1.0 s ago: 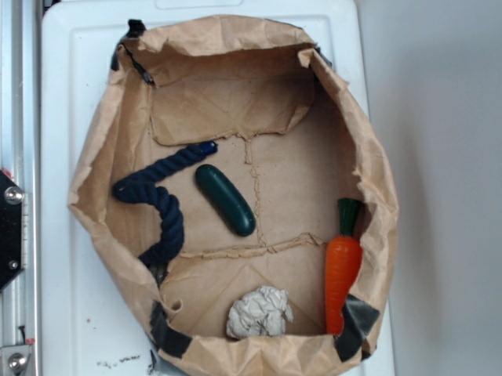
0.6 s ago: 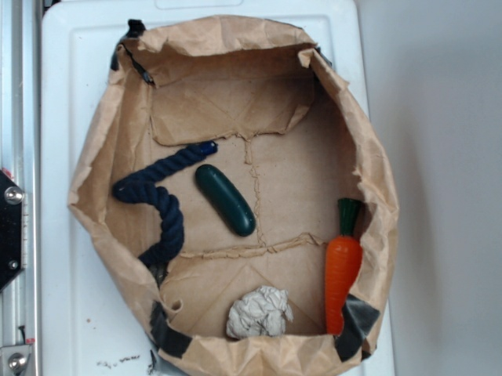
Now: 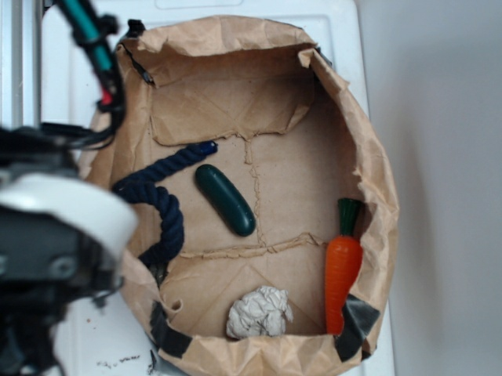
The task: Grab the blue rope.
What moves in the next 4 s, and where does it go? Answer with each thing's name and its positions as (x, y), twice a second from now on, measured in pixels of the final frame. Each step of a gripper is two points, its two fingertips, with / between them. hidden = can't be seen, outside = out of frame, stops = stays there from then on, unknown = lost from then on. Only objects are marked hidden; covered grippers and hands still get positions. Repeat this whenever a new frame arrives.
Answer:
blue rope: (160, 201) (160, 201) (160, 201) (160, 201) (160, 201) (160, 201) (160, 204) (176, 210) (196, 188)
black robot gripper: (24, 305)/(35, 239) (109, 227)/(124, 161) (192, 196)/(208, 133) (189, 212)/(206, 153) (170, 223)/(187, 167) (153, 229)/(167, 180) (157, 221)/(165, 196) (179, 220)/(184, 202) (187, 184)/(192, 166)

